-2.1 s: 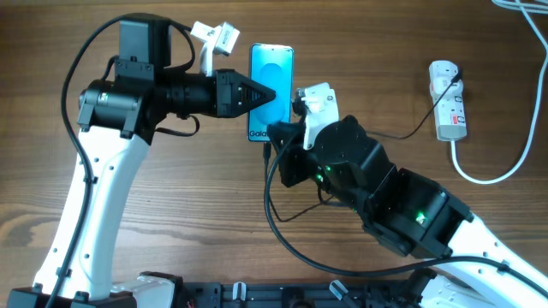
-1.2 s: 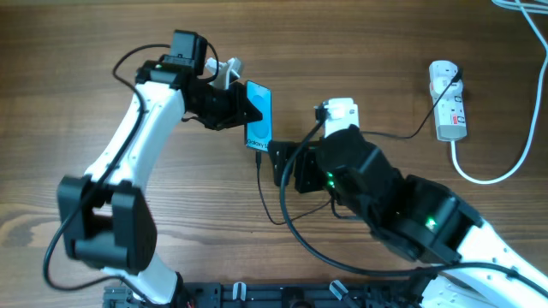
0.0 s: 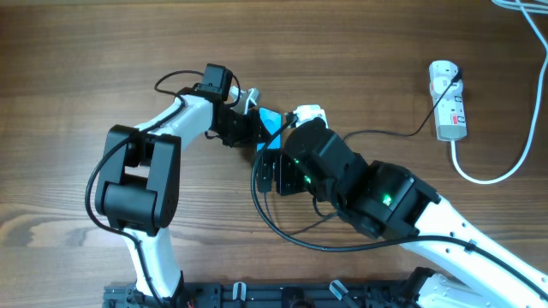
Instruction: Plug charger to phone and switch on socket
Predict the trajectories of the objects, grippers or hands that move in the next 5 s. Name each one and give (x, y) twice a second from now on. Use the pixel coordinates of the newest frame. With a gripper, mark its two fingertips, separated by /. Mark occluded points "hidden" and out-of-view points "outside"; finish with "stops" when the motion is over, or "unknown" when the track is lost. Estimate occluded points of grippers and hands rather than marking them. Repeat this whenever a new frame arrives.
robot's left gripper: (269, 141)/(272, 140) (257, 146)/(271, 143) (231, 146)/(266, 138) (189, 119)/(230, 104) stops
robot's right gripper: (253, 160)/(299, 154) (266, 169)/(313, 163) (283, 171)/(330, 167) (439, 76)/(483, 104) (504, 95)/(535, 129) (481, 99)/(510, 129) (469, 102)/(495, 130) (462, 95)/(488, 123) (462, 94)/(489, 122) (459, 97)/(485, 125) (453, 102)/(478, 130)

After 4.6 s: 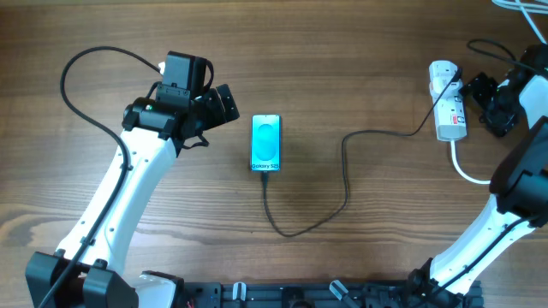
robot's right gripper: (459, 97)/(485, 125) (448, 104)/(473, 133) (487, 100)/(516, 136) (450, 130)/(495, 155) (435, 206)/(478, 229) (427, 195)/(477, 206) (392, 170)/(443, 155) (374, 166)/(421, 147) (369, 170)/(413, 153) (382, 162)/(427, 154) (387, 160)/(434, 154)

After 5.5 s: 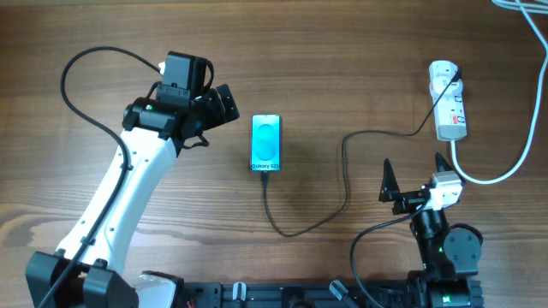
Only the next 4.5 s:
robot's left gripper: (188, 120)/(229, 105) (188, 120)/(229, 105) (182, 117)/(223, 102) (219, 98)/(258, 110) (178, 122)/(222, 133) (168, 147)/(213, 159) (154, 155)/(199, 158) (146, 163)/(193, 164) stops

